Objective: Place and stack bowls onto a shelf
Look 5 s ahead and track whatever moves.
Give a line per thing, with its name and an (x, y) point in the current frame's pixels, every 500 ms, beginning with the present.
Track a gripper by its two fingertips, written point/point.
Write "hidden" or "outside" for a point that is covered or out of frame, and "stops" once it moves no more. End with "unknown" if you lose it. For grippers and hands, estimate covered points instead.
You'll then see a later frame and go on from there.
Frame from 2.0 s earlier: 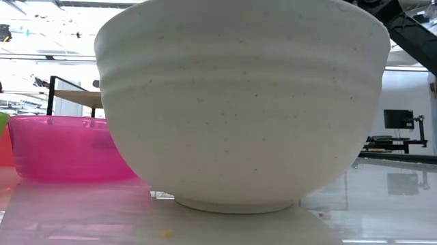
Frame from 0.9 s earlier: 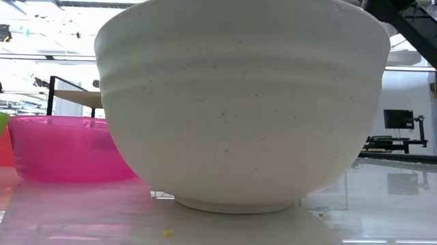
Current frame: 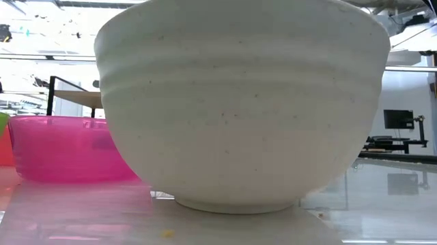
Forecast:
white speckled bowl: (242, 97) (242, 97) (242, 97) (215, 96) (180, 71) (192, 12) (179, 17) (174, 36) (168, 53) stops
translucent pink bowl: (83, 149) (83, 149) (83, 149) (77, 149) (65, 148) (61, 148) stops
robot's left gripper: outside outside outside outside outside outside outside outside outside outside (99, 23)/(104, 17)
robot's right gripper: outside/(264, 3) outside (214, 44)/(223, 67) (202, 139)/(210, 140) (253, 115)/(253, 115) (209, 17)/(210, 18) (200, 37)/(201, 38) (193, 54)/(193, 55) (190, 50)/(193, 55) (190, 14)/(194, 24) outside

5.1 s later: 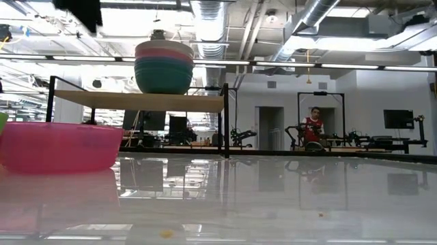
white speckled bowl: (165, 54) (165, 54) (165, 54) (143, 56) (136, 56) stops
translucent pink bowl: (60, 148) (60, 148) (60, 148) (60, 148) (60, 148) (60, 148) (64, 148) (79, 149) (90, 149) stops
translucent orange bowl: hidden hidden hidden hidden hidden hidden hidden hidden (188, 149) (198, 149) (209, 149)
stack of teal, blue and pink bowls: (164, 70) (164, 70) (164, 70) (142, 71) (135, 71) stops
robot's left gripper: (95, 39)/(99, 32) (54, 109)/(61, 105) (53, 116)/(61, 111) (54, 116)/(62, 111) (45, 118)/(53, 115) (41, 123)/(49, 124) (30, 138)/(43, 137) (146, 157)/(161, 148) (236, 106)/(247, 88) outside outside
robot's right gripper: outside outside/(238, 6) (204, 81)/(209, 83) (172, 77)/(178, 80) (180, 62)/(185, 65) (203, 34)/(207, 38) (211, 42)/(214, 46) (236, 34)/(239, 39) (265, 10)/(267, 17) (285, 38)/(290, 43) (243, 89)/(250, 93)

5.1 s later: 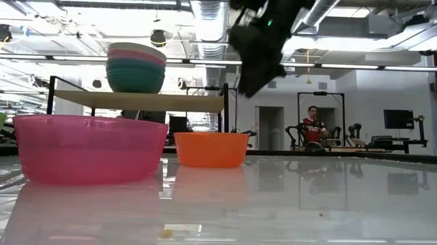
translucent orange bowl: (211, 149) (209, 149) (223, 136) (222, 81) (205, 28) (196, 64) (200, 74) (204, 85) stops
robot's right gripper: (239, 100)/(245, 104) (228, 139)/(235, 140) (234, 155)/(234, 155) (226, 66)/(226, 67) (212, 49)/(212, 50) (205, 77)/(205, 77) (211, 90)/(211, 90) (216, 93)/(217, 93) (212, 90)/(215, 92) (211, 42)/(217, 50) (189, 40)/(193, 49)

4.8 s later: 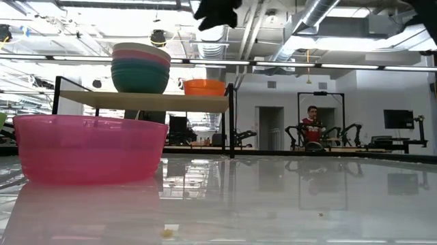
translucent pink bowl: (90, 149) (90, 149) (90, 149) (114, 136) (159, 95) (203, 27) (204, 36) (201, 60) (208, 66) stops
robot's right gripper: (195, 27)/(199, 37) (176, 50)/(181, 61) (143, 47)/(150, 63) (142, 152)/(151, 154) (180, 158)/(180, 158) (201, 53)/(202, 54) (211, 50)/(212, 50) (209, 72)/(210, 72) (216, 76)/(216, 76) (214, 77)/(214, 77) (215, 80)/(215, 81)

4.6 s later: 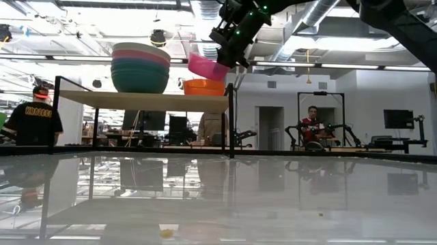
translucent pink bowl: (208, 67) (208, 69) (208, 70) (207, 72) (206, 78) (205, 81) (205, 82) (205, 82) stops
robot's right gripper: (214, 79)/(214, 79) (215, 81)/(215, 81) (212, 80)/(213, 80) (211, 83)/(211, 83) (211, 87)/(211, 87) (207, 87)/(209, 88) (206, 72)/(210, 74) (199, 65)/(199, 65) (190, 71)/(191, 71) (217, 16)/(218, 17) (235, 9)/(236, 10)

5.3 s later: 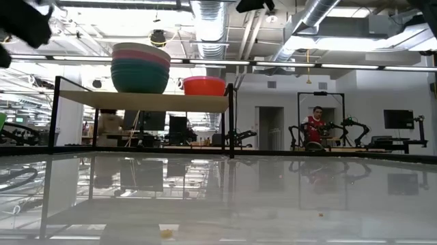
white speckled bowl: (141, 56) (141, 56) (141, 56) (141, 58) (141, 60) (140, 61) (150, 62) (158, 64) stops
stack of teal, blue and pink bowls: (141, 71) (141, 71) (141, 71) (141, 72) (142, 72) (144, 72) (151, 73) (157, 75) stops
translucent blue bowl: hidden hidden (15, 125) (62, 99) (141, 56) hidden hidden hidden (153, 0) (168, 2) (172, 3)
translucent green bowl: (0, 127) (0, 127) (3, 132) (5, 135) stops
robot's left gripper: outside outside outside (75, 77)/(75, 77) (149, 36)/(149, 36) (155, 18)/(155, 18) outside outside outside outside outside
robot's right gripper: (237, 13)/(239, 15) (238, 15)/(240, 17) (238, 22)/(240, 24) (237, 39)/(239, 41) (214, 20)/(216, 22) (216, 30)/(218, 32) (209, 34)/(211, 37) (194, 47)/(196, 49) (199, 4)/(201, 7) outside/(198, 1) outside

